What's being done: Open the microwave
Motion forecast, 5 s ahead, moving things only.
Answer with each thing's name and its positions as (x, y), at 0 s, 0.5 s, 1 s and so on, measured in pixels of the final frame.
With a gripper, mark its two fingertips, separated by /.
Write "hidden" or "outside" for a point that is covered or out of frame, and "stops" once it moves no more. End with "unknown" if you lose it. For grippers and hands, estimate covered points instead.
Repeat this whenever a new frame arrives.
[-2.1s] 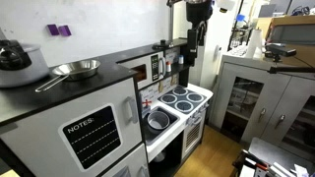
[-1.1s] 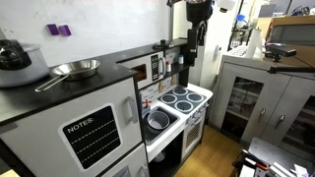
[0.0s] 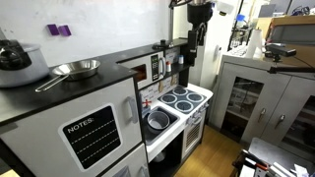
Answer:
gripper: (201, 46)/(194, 57) (205, 52)/(195, 59) (207, 55)/(196, 60) (207, 55)/(196, 60) (207, 55)/(196, 60) (207, 55)/(196, 60) (207, 55)/(196, 60) (207, 55)/(196, 60) (201, 52)/(190, 56) (200, 57)/(186, 57) (201, 60)/(186, 56)

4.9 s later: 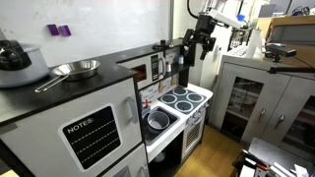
gripper: (201, 59)/(187, 56) (198, 63)/(183, 56) (192, 64)/(177, 55) (194, 66)/(180, 57) (194, 66)/(180, 57) (194, 66)/(180, 57) (194, 66)/(180, 57) (191, 70)/(180, 58) (185, 71)/(176, 57) (185, 70)/(177, 57) (182, 70)/(174, 58)

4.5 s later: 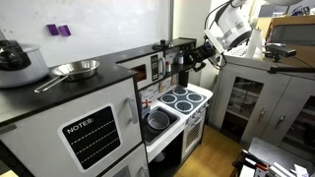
gripper: (185, 70)/(177, 57) (182, 70)/(174, 58) (183, 70)/(175, 58) (182, 69)/(174, 58) (183, 69)/(174, 58) (183, 69)/(174, 58) (183, 69)/(174, 58) (182, 70)/(173, 59) (179, 74)/(170, 63) (176, 77)/(168, 66) (172, 78)/(165, 67)

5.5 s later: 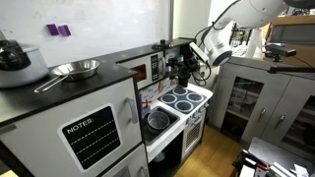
toy microwave door: (144, 71) (145, 71) (145, 72) (146, 73) (147, 73) (148, 74) stops
gripper: (170, 78)/(163, 66) (169, 78)/(161, 67) (170, 79)/(162, 68) (172, 81)/(165, 69) (172, 82)/(166, 69) (173, 84)/(168, 70) (176, 85)/(171, 72) (180, 87)/(174, 74) (197, 94)/(192, 81) (197, 87)/(192, 74) (194, 75)/(190, 61)

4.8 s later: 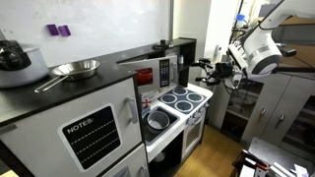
toy microwave door: (150, 75) (150, 75) (150, 75) (150, 75) (150, 76) (151, 77) (152, 78) (153, 79) (153, 80) (154, 82) (154, 84)
gripper: (196, 79)/(192, 65) (191, 74)/(187, 59) (186, 73)/(181, 59) (178, 75)/(173, 61) (176, 75)/(170, 62) (179, 79)/(170, 66) (179, 80)/(169, 67) (180, 84)/(168, 71) (181, 87)/(167, 74) (181, 93)/(165, 79) (183, 99)/(164, 86)

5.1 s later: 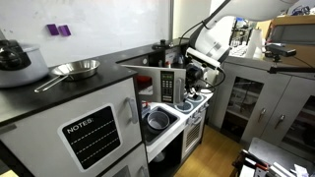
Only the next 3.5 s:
toy microwave door: (154, 84) (153, 87) (153, 91) (152, 93) stops
gripper: (183, 100)/(165, 87) (186, 104)/(165, 92) (182, 106)/(160, 93) (181, 108)/(158, 96) (181, 105)/(159, 93) (188, 98)/(168, 87) (199, 89)/(178, 81) (228, 86)/(207, 85)

